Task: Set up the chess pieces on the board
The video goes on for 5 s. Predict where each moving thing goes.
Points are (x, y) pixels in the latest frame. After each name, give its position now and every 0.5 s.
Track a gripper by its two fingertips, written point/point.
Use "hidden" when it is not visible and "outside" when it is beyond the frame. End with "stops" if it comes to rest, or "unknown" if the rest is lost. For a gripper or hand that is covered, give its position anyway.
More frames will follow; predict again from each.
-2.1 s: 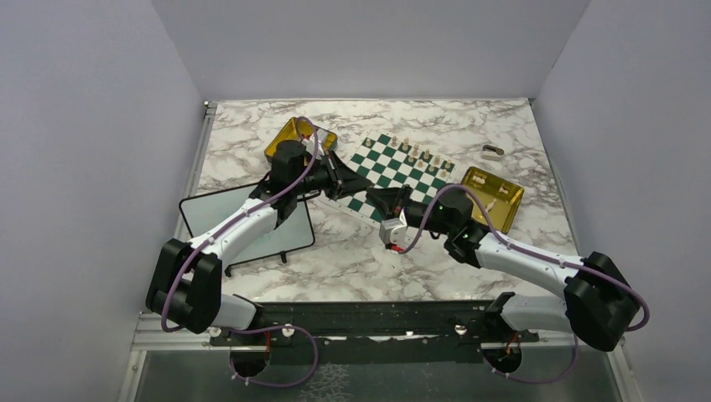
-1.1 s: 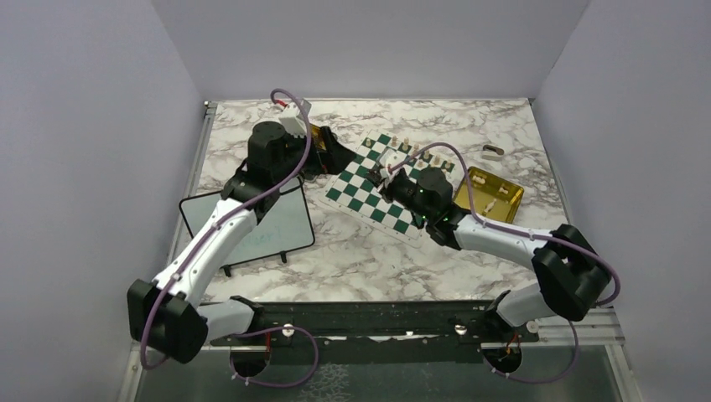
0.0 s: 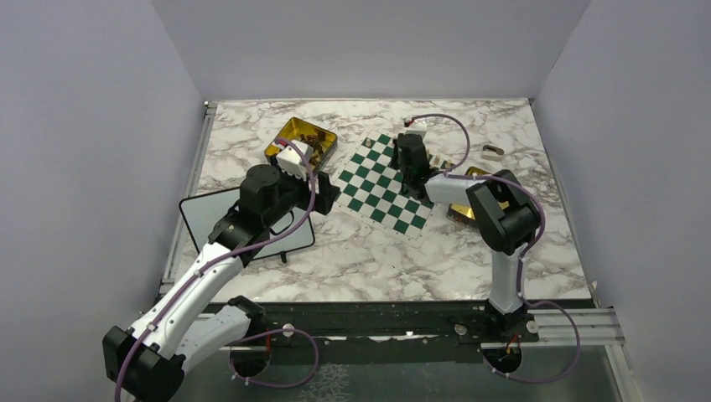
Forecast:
robot's right gripper: (396, 149)/(396, 149) (399, 153)/(399, 153) (402, 148)/(402, 148) (402, 149)/(403, 150) (399, 148)/(403, 149) (399, 149)/(402, 150) (397, 149)/(404, 150) (394, 149)/(404, 150) (407, 125)/(419, 127) (466, 152)/(477, 158) (492, 187)/(500, 193)

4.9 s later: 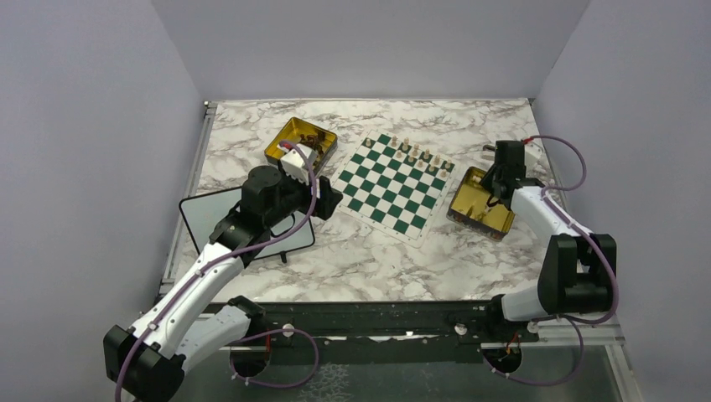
light wooden chess piece: (490, 207) (490, 207) (490, 207) (490, 206) (491, 196) (482, 178) (425, 171) (395, 170) (390, 170) (389, 171) (384, 175)
robot's left gripper: (316, 181)/(342, 194) (314, 182)/(340, 194) (314, 182)/(339, 194) (315, 182)/(339, 194) (316, 182)/(339, 194) (338, 184)/(354, 190) (365, 172)/(374, 174) (378, 174)/(386, 174) (389, 173)/(395, 173) (391, 173)/(392, 173) (384, 177)/(385, 178)
robot's right gripper: (488, 182)/(497, 188) (494, 196)/(502, 202) (494, 197)/(501, 203) (495, 198)/(498, 200) (502, 187)/(504, 189) (492, 159)/(494, 160) (426, 155)/(428, 156) (393, 159)/(394, 160) (388, 158)/(390, 159) (387, 158)/(389, 159) (388, 156)/(396, 155)

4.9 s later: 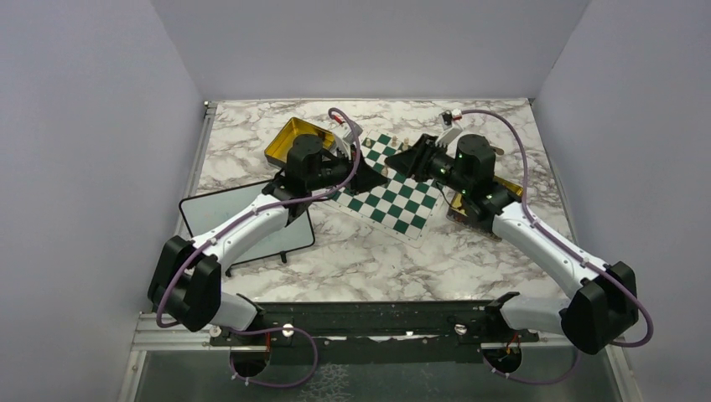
light wooden chess piece: (384, 173) (382, 180) (381, 184) (380, 185) (379, 188) (374, 195) (354, 190) (338, 187) stops
robot's left gripper: (385, 176)/(387, 178) (380, 185)/(381, 187) (381, 187)/(382, 189) (381, 189)/(382, 191) (380, 189)/(381, 191) (376, 196)/(377, 198) (356, 191)/(357, 193) (339, 188)/(341, 190) stops
robot's right gripper: (387, 159)/(393, 159) (387, 159)/(393, 156) (384, 177)/(388, 176) (383, 179)/(386, 178) (383, 178)/(384, 178) (392, 156)/(394, 156) (398, 148)/(400, 148) (386, 137)/(388, 136) (380, 136)/(382, 135) stops

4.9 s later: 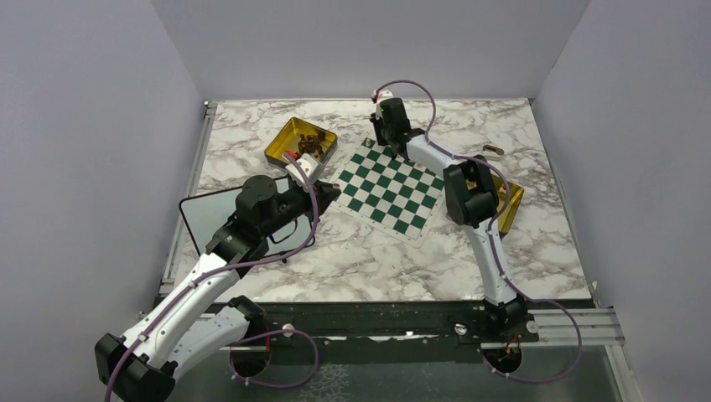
robot's right gripper: (376, 136)/(381, 135) (375, 134)/(382, 132) (378, 139)/(381, 138) (379, 141)/(381, 140) (382, 141)/(385, 141) (381, 148)/(384, 148) (386, 149)/(388, 149) stops

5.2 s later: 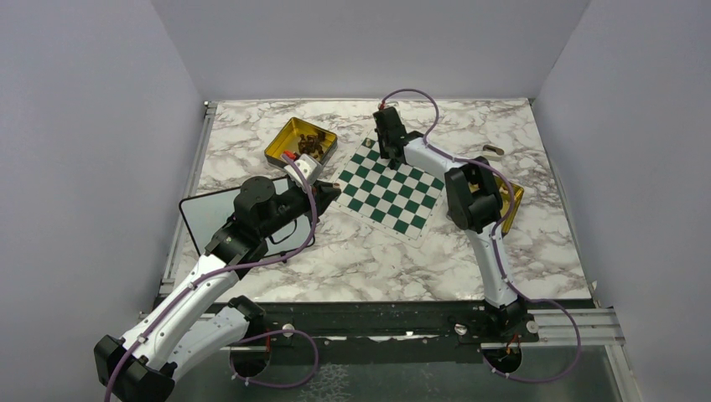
robot's left gripper: (338, 186)/(340, 188) (338, 187)/(340, 188) (340, 188)/(342, 190) (354, 196)/(356, 197) (371, 197)/(372, 198) (377, 210)/(378, 211) (377, 214)/(378, 215) (379, 218)/(379, 220) (377, 224)/(377, 225) (376, 230)/(376, 232) (371, 222)/(372, 228)
robot's right gripper: (385, 152)/(391, 151) (385, 154)/(393, 153) (382, 142)/(391, 140) (379, 175)/(384, 169) (374, 201)/(376, 183) (377, 214)/(377, 194) (376, 221)/(374, 205) (374, 226)/(371, 214) (375, 231)/(371, 218) (375, 233)/(372, 225) (371, 224)/(369, 218)

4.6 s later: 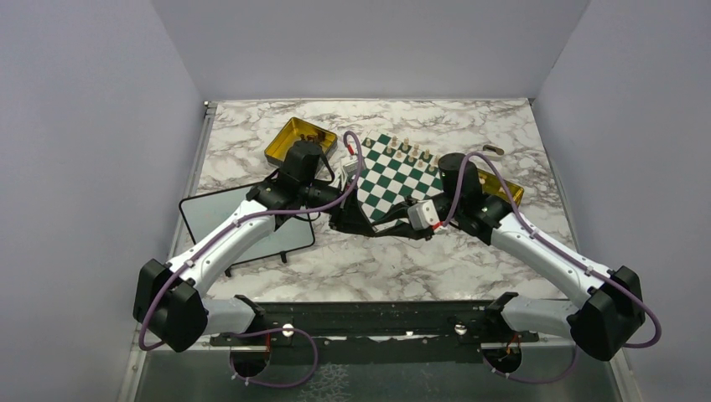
light wooden chess piece: hidden hidden (364, 194) (369, 182) (377, 178) (378, 171) (383, 169) (384, 169) (384, 170) hidden hidden
robot's left gripper: (375, 231)/(376, 232) (369, 217)/(371, 224) (347, 178)/(357, 188) (338, 164)/(350, 168) (345, 164)/(356, 166) (363, 158)/(371, 159) (375, 163)/(380, 163) (379, 164)/(381, 163) (377, 163)/(378, 162) (382, 129)/(383, 129) (383, 122)/(384, 123)
robot's right gripper: (374, 233)/(372, 226) (369, 218)/(368, 212) (367, 198)/(367, 193) (373, 177)/(375, 173) (378, 176)/(381, 173) (382, 173)/(384, 170) (385, 170)/(387, 167) (385, 170)/(387, 166) (383, 176)/(389, 167) (398, 206)/(415, 182) (410, 224)/(431, 205)

